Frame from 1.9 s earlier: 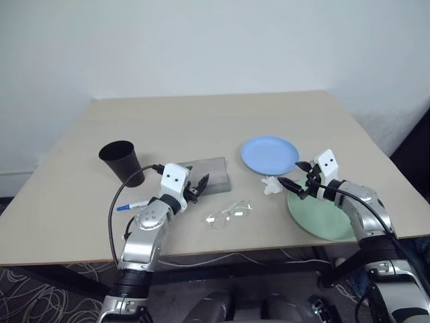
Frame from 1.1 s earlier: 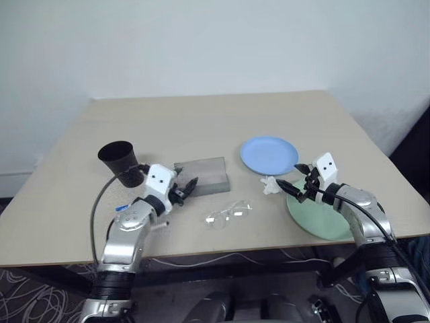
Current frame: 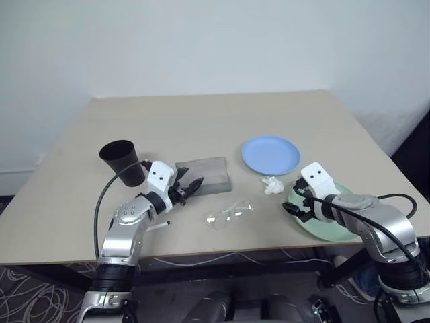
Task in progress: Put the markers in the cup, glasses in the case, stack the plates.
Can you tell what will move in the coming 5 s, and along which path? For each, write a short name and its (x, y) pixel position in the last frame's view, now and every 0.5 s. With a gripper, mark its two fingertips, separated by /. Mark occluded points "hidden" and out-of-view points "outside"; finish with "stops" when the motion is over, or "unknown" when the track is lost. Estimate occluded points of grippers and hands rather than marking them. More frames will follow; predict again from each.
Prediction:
green plate: (325, 209) (328, 199) (331, 188) (336, 180) (345, 168) (287, 138) (262, 145) (258, 151) stops
crumpled white tissue: (272, 185) (271, 185) (271, 185) (271, 185) (271, 185) (271, 185) (266, 185) (263, 184) (263, 184) (261, 184) (259, 178)
gray glasses case: (202, 177) (201, 177) (200, 178) (200, 178) (200, 178) (200, 178) (195, 178) stops
white marker with black cap: (147, 229) (146, 230) (144, 231) (144, 231) (144, 232) (144, 232) (139, 234) (136, 235) (136, 235) hidden hidden
left gripper: (189, 168)/(204, 177) (192, 168)/(206, 178) (194, 169)/(208, 179) (194, 168)/(209, 177) (193, 167)/(208, 176) (207, 172)/(221, 182) (219, 177)/(232, 189) (221, 178)/(234, 190) (218, 176)/(230, 188) (216, 178)/(228, 190) (215, 179)/(227, 192)
right gripper: (296, 183)/(282, 204) (297, 186)/(289, 201) (298, 189)/(296, 199) (306, 182)/(304, 191) (316, 172)/(314, 180) (274, 152)/(271, 157) (257, 152)/(254, 159) (264, 145)/(257, 157) (269, 165)/(260, 175) (266, 179)/(261, 186) (263, 176)/(260, 179)

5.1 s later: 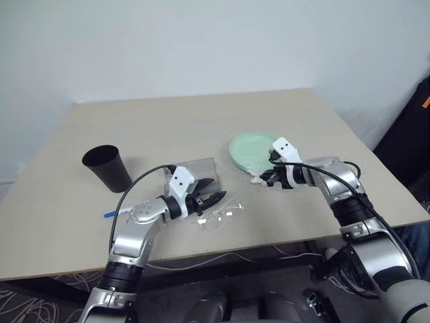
crumpled white tissue: (259, 176) (263, 150) (267, 155) (264, 156) (264, 156) (262, 156) stops
clear eyeglasses: (220, 215) (220, 215) (220, 215) (218, 215) (217, 215) (216, 215) (216, 213) (216, 199) (216, 186) (204, 181) (196, 192)
gray glasses case: (192, 178) (192, 178) (192, 178) (189, 180) (188, 180) (187, 180) (187, 180) (187, 181) (187, 181) (187, 185) (186, 190)
left gripper: (214, 179)/(226, 192) (214, 179)/(226, 191) (211, 181)/(223, 194) (206, 183)/(212, 199) (207, 194)/(209, 210) (215, 203)/(216, 217) (217, 206)/(219, 217) (217, 194)/(219, 202) (217, 182)/(218, 186) (206, 179)/(207, 183) (197, 190)/(198, 193)
right gripper: (262, 174)/(259, 177) (267, 150)/(265, 153) (269, 140)/(256, 154) (259, 161)/(249, 179) (252, 163)/(239, 180) stops

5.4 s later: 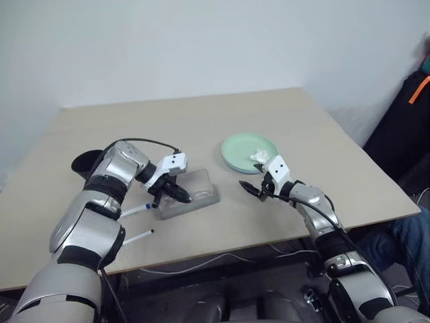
clear eyeglasses: (190, 200) (193, 207) (192, 208) (192, 209) (193, 210) hidden hidden hidden hidden hidden hidden
gray glasses case: (186, 195) (190, 202) (191, 203) (191, 203) (191, 205) (192, 213) (193, 213) (194, 213) (195, 213) stops
left gripper: (189, 198)/(191, 202) (195, 203)/(194, 214) (198, 169)/(199, 174) (186, 175)/(187, 179) (188, 182)/(190, 186) (193, 199)/(195, 204) (181, 200)/(183, 204) (144, 212)/(146, 219) (135, 225)/(137, 238) (127, 238)/(129, 257) (130, 239)/(132, 249)
right gripper: (254, 165)/(239, 181) (254, 165)/(239, 181) (252, 166)/(238, 182) (252, 166)/(238, 182) (252, 166)/(238, 182) (242, 170)/(230, 188) (237, 177)/(227, 196) (237, 177)/(227, 196) (232, 179)/(224, 199) (228, 181)/(220, 201) (229, 180)/(221, 201)

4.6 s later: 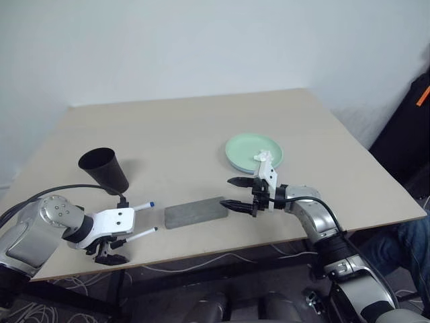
gray glasses case: (196, 213) (198, 212) (202, 204) (203, 201) stops
white marker with black cap: (132, 238) (134, 242) (150, 186) (137, 137) (93, 121) hidden hidden hidden (105, 173) stops
white marker with blue cap: (128, 211) (130, 210) (130, 210) (130, 210) (131, 209) (131, 209) (130, 209) (130, 209) (131, 209) (130, 209) (135, 205)
left gripper: (126, 240)/(128, 261) (132, 239)/(133, 246) (150, 184)/(151, 189) (136, 140)/(139, 143) (91, 124)/(98, 126) (82, 138)/(112, 139) (120, 110)/(144, 130) (134, 168)/(143, 194) (132, 194)/(133, 218) (133, 203)/(136, 215) (139, 200)/(141, 207)

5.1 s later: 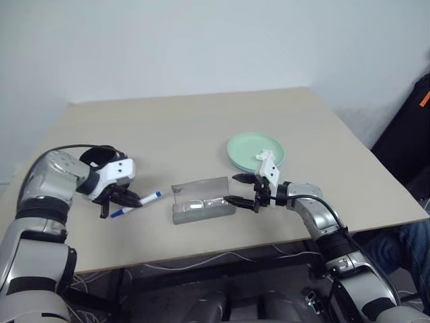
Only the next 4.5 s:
gray glasses case: (204, 201) (200, 201) (200, 201) (202, 201) (202, 201) (202, 202) (202, 203) (202, 207) stops
white marker with blue cap: (136, 205) (140, 124) (98, 113) (83, 130) (89, 144) (95, 159) (100, 171) stops
left gripper: (140, 199)/(142, 205) (141, 120)/(145, 124) (96, 108)/(103, 111) (81, 125)/(89, 127) (115, 139)/(122, 143) (157, 153)/(163, 161) (192, 168)/(197, 178) (198, 185)/(201, 196) (194, 182)/(199, 194) (189, 152)/(198, 162)
right gripper: (232, 177)/(223, 198) (231, 177)/(223, 198) (231, 178)/(223, 199) (230, 177)/(222, 198) (231, 170)/(223, 191) (233, 162)/(224, 183) (234, 157)/(225, 179) (238, 164)/(230, 187) (237, 167)/(230, 189) (236, 168)/(228, 191)

